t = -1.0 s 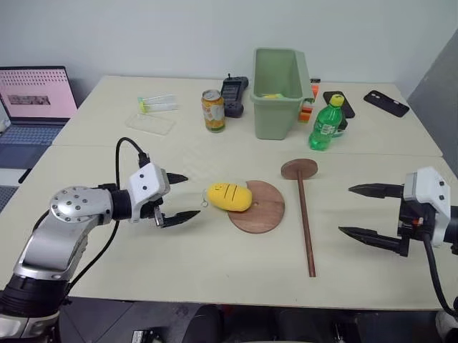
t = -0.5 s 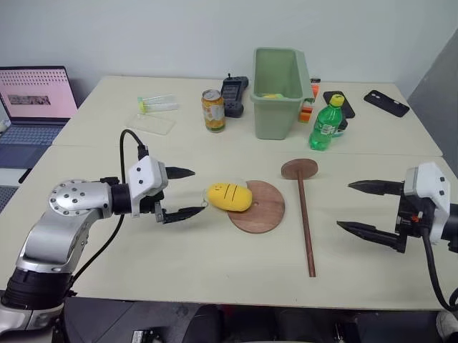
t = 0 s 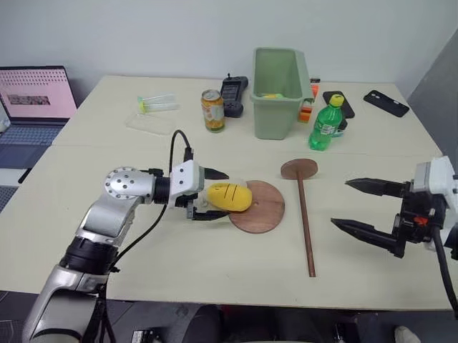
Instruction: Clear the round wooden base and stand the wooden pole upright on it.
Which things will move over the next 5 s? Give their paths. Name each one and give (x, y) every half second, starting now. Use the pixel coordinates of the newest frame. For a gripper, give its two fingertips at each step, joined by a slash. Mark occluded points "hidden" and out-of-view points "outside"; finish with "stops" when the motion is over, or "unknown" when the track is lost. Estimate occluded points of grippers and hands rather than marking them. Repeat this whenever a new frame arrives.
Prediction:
yellow plush toy: (229, 197) (230, 195) (231, 194) (152, 159) (95, 164) (111, 164) (114, 170) (110, 172) (110, 172) (111, 171) (104, 172)
wooden pole with disc top: (303, 203) (303, 203) (303, 203) (303, 203) (303, 203) (303, 203) (302, 202) (300, 202) (300, 202) (311, 200) (291, 155)
left gripper: (230, 177)/(230, 212) (235, 181)/(236, 207) (241, 185)/(241, 202) (155, 146)/(162, 159) (99, 154)/(109, 162) (83, 149)/(115, 152) (134, 162)/(159, 176) (230, 184)/(235, 218) (250, 192)/(252, 230) (258, 197)/(259, 235) (237, 186)/(240, 223)
right gripper: (344, 183)/(331, 219) (332, 191)/(320, 231) (319, 200)/(309, 243) (284, 184)/(279, 228) (253, 175)/(252, 219) (255, 176)/(254, 220) (272, 179)/(269, 208) (298, 183)/(292, 186) (295, 184)/(290, 191) (298, 186)/(294, 193) (279, 143)/(274, 146)

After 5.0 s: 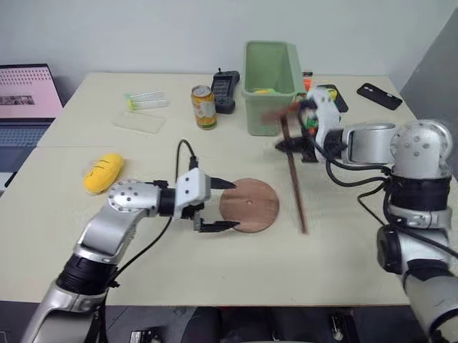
yellow plush toy: (104, 172) (104, 172) (104, 172) (104, 172) (104, 172) (104, 172) (107, 173) (110, 174) stops
wooden pole with disc top: (291, 155) (271, 109) (257, 124) (255, 131) (257, 133) (257, 136) (255, 140) (253, 144) (257, 144) stops
left gripper: (237, 186)/(240, 223) (214, 185)/(220, 219) (219, 189)/(224, 224) (221, 189)/(225, 224) (221, 190)/(224, 225) (221, 191)/(224, 226) (221, 190)/(225, 225) (222, 189)/(225, 225) (222, 190)/(226, 225) (223, 189)/(227, 224) (205, 178)/(213, 210)
right gripper: (279, 143)/(274, 146) (257, 107)/(250, 111) (242, 128)/(236, 129) (241, 136)/(235, 138) (243, 138)/(237, 141) (244, 141)/(238, 144) (242, 144)/(237, 147) (241, 147)/(236, 151) (246, 161)/(238, 169) (252, 169)/(235, 186) (288, 181)/(275, 201)

